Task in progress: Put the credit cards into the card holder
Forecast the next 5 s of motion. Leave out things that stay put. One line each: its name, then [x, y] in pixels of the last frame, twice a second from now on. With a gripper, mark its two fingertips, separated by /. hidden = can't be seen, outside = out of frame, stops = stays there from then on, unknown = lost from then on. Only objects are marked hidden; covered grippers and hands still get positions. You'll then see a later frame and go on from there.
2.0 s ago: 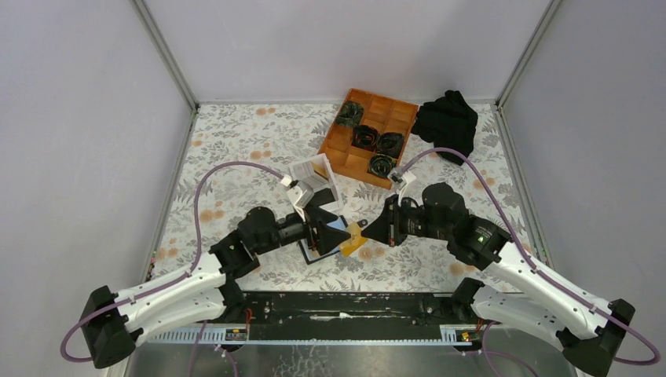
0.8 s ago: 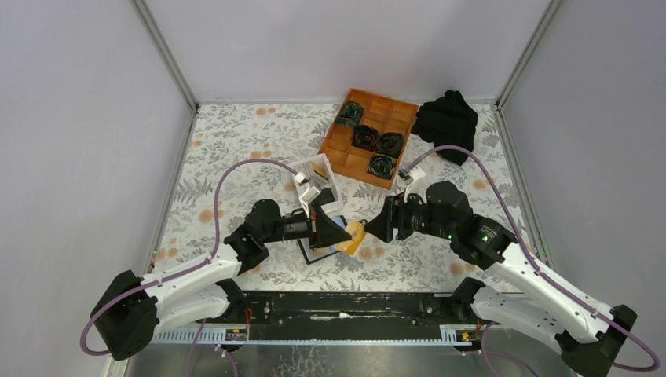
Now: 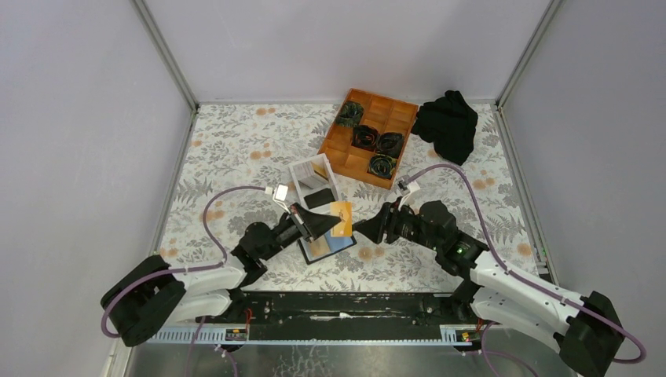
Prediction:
gold credit card: [341, 219] [342, 220] [342, 217] [341, 217] [336, 218] [334, 226] [331, 231] stops
robot's left gripper: [339, 214]/[339, 214] [341, 215]/[341, 215] [341, 212]/[341, 212] [331, 215]/[332, 213] [307, 216]/[313, 212] [301, 234]/[305, 231] [301, 237]/[304, 235] stops
robot's right gripper: [356, 226]/[365, 222] [349, 220]/[354, 218] [347, 217]/[348, 216] [346, 217]/[346, 217] [340, 217]/[340, 217] [335, 226]/[335, 226] [335, 231]/[335, 231] stops

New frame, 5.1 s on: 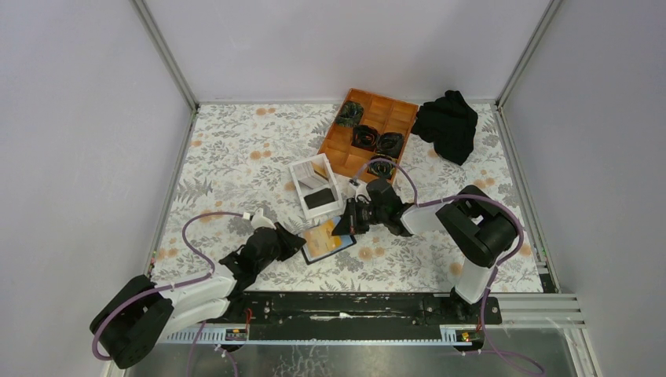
gold credit card: [330, 235] [328, 237] [327, 237] [325, 238] [321, 239] [320, 241] [321, 243] stops
robot's right gripper: [333, 233]/[333, 233] [332, 235]/[332, 235] [331, 235]/[331, 235] [329, 234]/[329, 234] [322, 237]/[324, 237] [318, 237]/[326, 236] [319, 240]/[328, 237] [315, 243]/[328, 238] [310, 247]/[328, 239] stops

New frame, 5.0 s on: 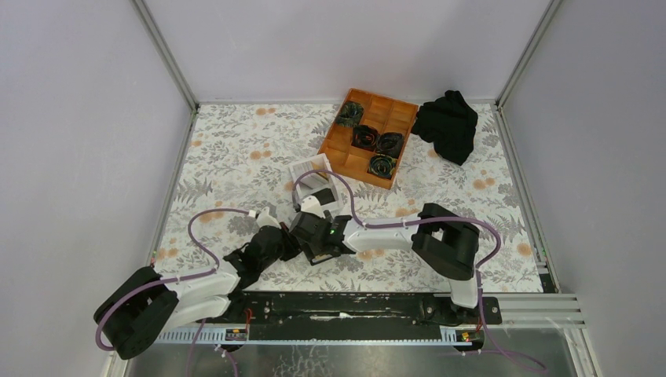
robot's left gripper: [309, 240]/[309, 240] [307, 242]/[308, 242] [306, 242]/[307, 242] [299, 242]/[307, 238] [295, 236]/[304, 232] [290, 229]/[307, 222] stops
robot's right gripper: [311, 249]/[328, 240] [311, 249]/[328, 239] [311, 249]/[330, 238] [316, 250]/[335, 238] [311, 237]/[331, 224] [304, 182]/[324, 173] [306, 173]/[324, 167] [302, 174]/[317, 170] [306, 173]/[314, 171] stops

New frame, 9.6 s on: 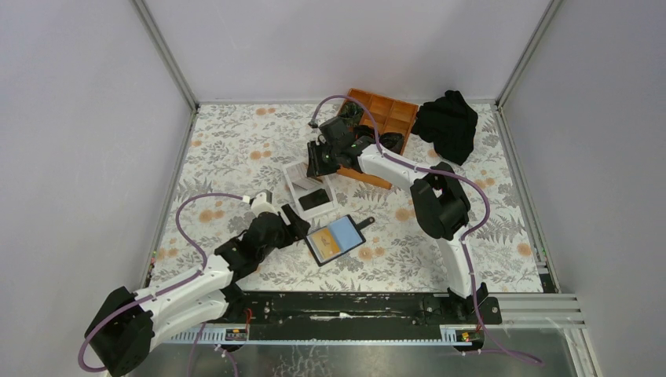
gold credit card: [315, 174] [315, 172] [314, 171] [313, 170] [316, 169] [317, 169] hidden hidden hidden [350, 225] [344, 242]
robot's left gripper: [290, 229]/[308, 222] [290, 229]/[308, 223] [291, 228]/[309, 222] [292, 228]/[310, 221] [293, 228]/[311, 222] [294, 228]/[312, 221] [293, 228]/[311, 222] [292, 222]/[310, 216] [293, 209]/[311, 208] [319, 214]/[331, 223] [336, 225]/[341, 236]
robot's right gripper: [308, 174]/[314, 173] [309, 175]/[315, 174] [312, 174]/[317, 173] [314, 172]/[319, 171] [319, 167]/[323, 165] [320, 166]/[324, 164] [321, 163]/[321, 163] [324, 164]/[324, 164] [341, 163]/[341, 163] [357, 227]/[357, 227] [350, 237]/[350, 237]

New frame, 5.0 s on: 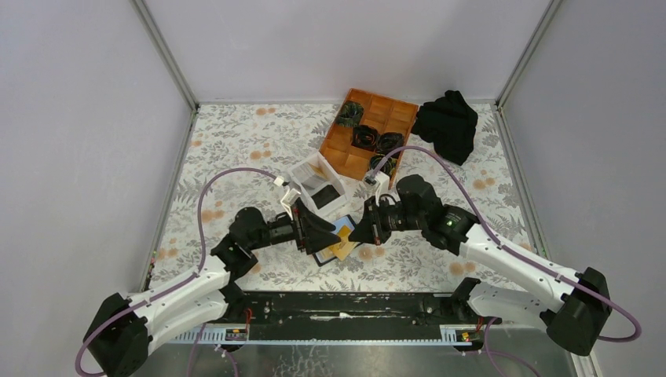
gold credit card: [343, 243] [343, 243] [344, 241] [340, 236] [330, 233] [327, 238] [326, 241] stops
robot's left gripper: [336, 226]/[341, 236] [339, 231]/[342, 240] [342, 237]/[342, 237] [342, 235]/[342, 235] [324, 229]/[324, 229] [331, 245]/[331, 245] [322, 240]/[322, 240] stops
robot's right gripper: [349, 237]/[349, 237] [349, 236]/[349, 236] [351, 234]/[351, 234] [350, 233]/[356, 228] [360, 212]/[367, 209] [367, 214]/[367, 214] [364, 219]/[364, 219] [361, 221]/[361, 221] [355, 225]/[355, 225] stops

